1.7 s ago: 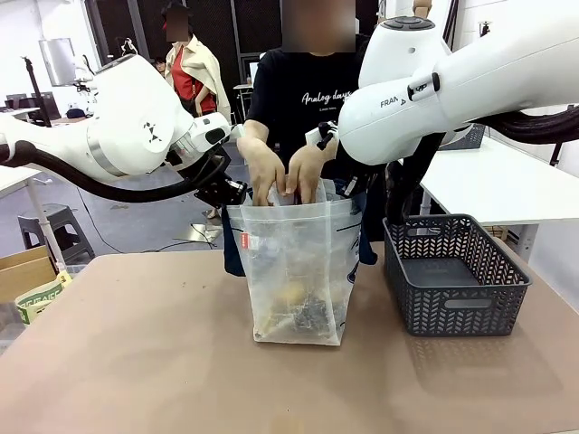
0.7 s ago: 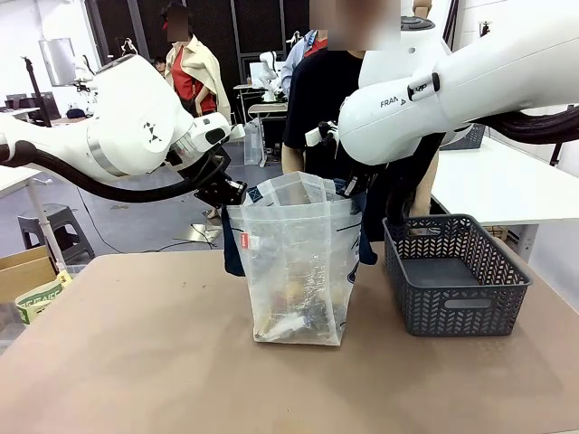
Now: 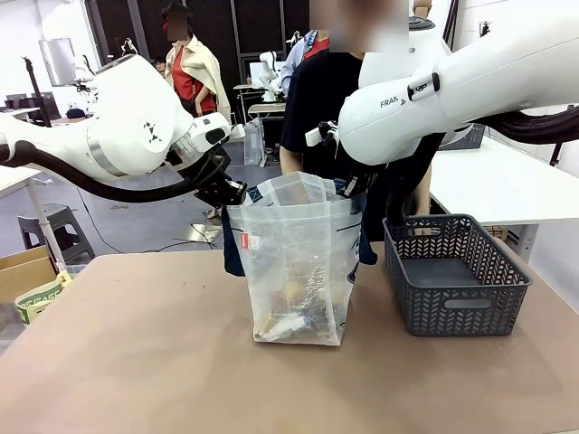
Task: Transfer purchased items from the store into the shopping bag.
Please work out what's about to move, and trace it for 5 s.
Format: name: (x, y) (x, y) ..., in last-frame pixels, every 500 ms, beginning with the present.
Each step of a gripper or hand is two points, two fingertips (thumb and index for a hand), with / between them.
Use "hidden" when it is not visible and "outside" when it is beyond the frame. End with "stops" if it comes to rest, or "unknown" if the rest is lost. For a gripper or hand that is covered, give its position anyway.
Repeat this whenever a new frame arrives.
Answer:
small white packet: (288, 323) (288, 323) (288, 324) (287, 332) (287, 337) (285, 336) (283, 330) (288, 329) (287, 325) (287, 321) (290, 320)
dark gray plastic basket: (455, 275) (456, 269) (464, 236) (476, 184) (496, 166) (508, 168) stops
hand on the left: (303, 201)/(299, 215) (357, 215)/(356, 232) (406, 204)/(409, 220) (442, 171)/(450, 182) (476, 161)/(487, 168) (494, 160)/(505, 168) (454, 175)/(458, 184) (402, 221)/(400, 233) (390, 242)/(384, 256) (399, 243)/(393, 258) (398, 245)/(392, 259)
hand on the right: (414, 222)/(425, 237) (414, 216)/(430, 228) (415, 190)/(432, 200) (420, 157)/(434, 161) (441, 150)/(454, 152) (459, 152)/(470, 153) (438, 153)/(436, 162) outside outside outside outside
robot's left gripper: (243, 219)/(243, 219) (243, 219)/(243, 219) (244, 219)/(243, 219) (242, 221)/(242, 221) (242, 221)/(241, 221) (246, 219)/(246, 219) (264, 210)/(263, 210) (271, 217)/(271, 217) (272, 210)/(271, 210) (277, 208)/(277, 208) (282, 207)/(282, 207)
robot's right gripper: (353, 210)/(353, 210) (353, 210)/(353, 210) (352, 210)/(352, 210) (350, 214)/(349, 214) (342, 220)/(341, 220) (340, 219)/(340, 219) (320, 207)/(319, 207) (311, 201)/(311, 201) (310, 204)/(309, 204) (297, 201)/(297, 201) (293, 199)/(292, 199)

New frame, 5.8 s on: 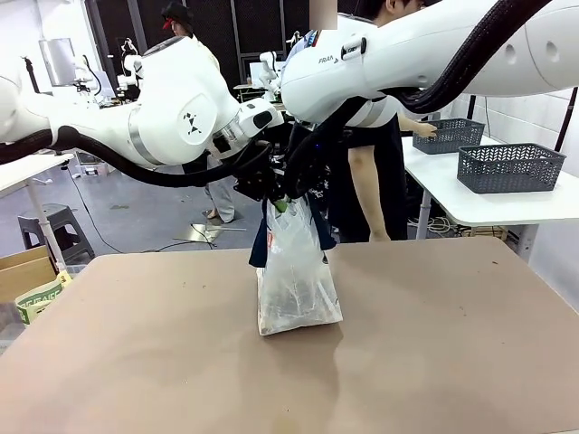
dark gray plastic basket: (448, 136) (459, 148) (479, 150) stops
hand on the left: (391, 246)/(385, 260) (395, 246)/(389, 260) (390, 245)/(384, 259) (385, 245)/(378, 259) (388, 246)/(382, 260) (391, 247)/(385, 261) (390, 247)/(385, 261) (397, 247)/(392, 262) (407, 246)/(401, 261) (409, 246)/(404, 260) (412, 244)/(407, 258)
hand on the right: (435, 128)/(435, 136) (440, 138)/(440, 147) (460, 140)/(459, 149) (417, 156)/(412, 165) outside outside outside outside outside outside outside
robot's left gripper: (284, 210)/(284, 210) (300, 201)/(288, 203) (310, 192)/(283, 199) (313, 185)/(279, 195) (315, 200)/(282, 207) (316, 208)/(281, 213) (312, 216)/(285, 221) (305, 216)/(294, 218) (299, 217)/(298, 217) stops
robot's right gripper: (288, 201)/(288, 201) (288, 203)/(288, 203) (288, 203)/(288, 203) (288, 203)/(288, 203) (288, 205)/(287, 205) (288, 206)/(287, 206) (287, 206)/(287, 206) (286, 206)/(286, 206) (285, 206)/(285, 206) (284, 202)/(281, 202) (311, 192)/(289, 184)

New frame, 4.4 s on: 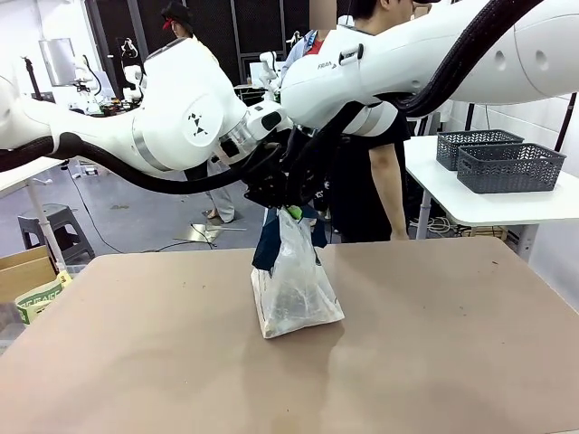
translucent shopping bag with blue handles: (295, 271) (294, 271) (293, 271) (293, 271) (293, 271) (272, 268) (245, 263) (216, 250) (167, 244) (147, 249) (150, 253)
small white packet: (291, 321) (291, 321) (291, 321) (291, 321) (291, 321) (268, 320) (239, 319) (208, 307) (157, 304) (138, 309) (142, 313)
hand on the left: (409, 246)/(404, 260) (412, 244)/(406, 258) (413, 243)/(408, 258) (415, 243)/(409, 258) (418, 243)/(413, 258) (419, 244)/(413, 258) (420, 244)/(413, 258) (420, 244)/(413, 259) (405, 241)/(407, 256) (398, 239)/(404, 255) (399, 239)/(405, 256)
robot's left gripper: (299, 217)/(297, 217) (299, 218)/(298, 218) (299, 218)/(298, 219) (299, 218)/(298, 219) (299, 218)/(298, 219) (298, 218)/(297, 219) (252, 204)/(251, 204) (212, 192)/(210, 192) (161, 184)/(160, 184) (124, 193)/(122, 193) (133, 195)/(132, 195)
robot's right gripper: (284, 204)/(283, 204) (303, 191)/(284, 185) (346, 192)/(311, 179) (378, 190)/(347, 184) (390, 192)/(362, 191) stops

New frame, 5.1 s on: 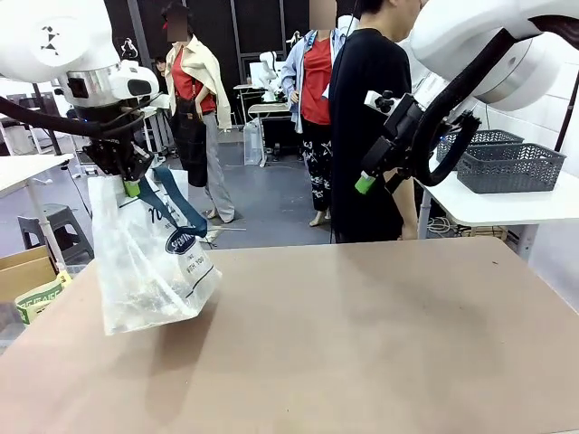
translucent shopping bag with blue handles: (151, 253) (132, 248) (100, 228) (78, 242) (73, 258) (72, 265) stops
small white packet: (143, 313) (124, 305) (94, 282) (73, 299) (62, 315) (59, 322) stops
hand on the left: (400, 240)/(405, 256) (401, 240)/(406, 256) (403, 241)/(408, 256) (403, 241)/(409, 256) (405, 240)/(411, 255) (407, 241)/(413, 256) (409, 241)/(415, 256) (411, 241)/(417, 255) (413, 240)/(421, 252) stops
robot's left gripper: (133, 195)/(132, 194) (117, 193)/(115, 193) (82, 178)/(80, 178) (57, 193)/(55, 192) (48, 227)/(47, 227) (50, 227)/(48, 227) (50, 227)/(48, 227) (51, 228)/(48, 227) (58, 229)/(39, 222) (62, 227)/(29, 215) (61, 226)/(27, 214)

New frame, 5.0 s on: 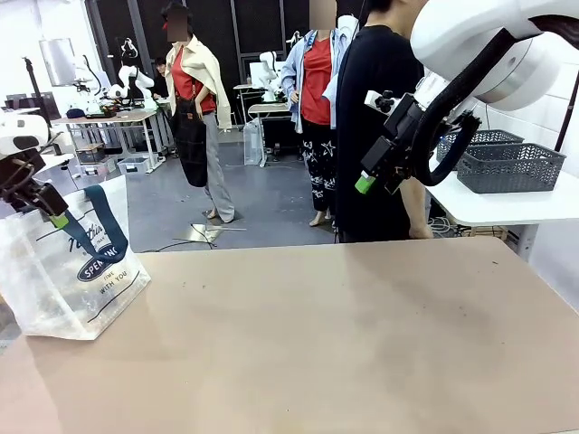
hand on the left: (413, 239)/(422, 250) (407, 239)/(416, 252) (401, 239)/(408, 251) (390, 239)/(399, 248) (394, 239)/(403, 249) (400, 239)/(409, 249) (401, 239)/(409, 250) (401, 239)/(408, 252) (403, 241)/(409, 255) stops
robot's left gripper: (61, 226)/(27, 214) (61, 225)/(27, 213) (66, 215)/(36, 198) (111, 183)/(97, 166) (138, 178)/(137, 154) (144, 197)/(148, 176) stops
robot's right gripper: (388, 192)/(360, 190) (388, 192)/(360, 190) (388, 192)/(360, 190) (388, 192)/(360, 190) (388, 192)/(360, 190) (388, 192)/(360, 190) (388, 192)/(360, 190) (388, 192)/(360, 190) (381, 179)/(357, 183) (378, 175)/(357, 183) (377, 175)/(356, 182)

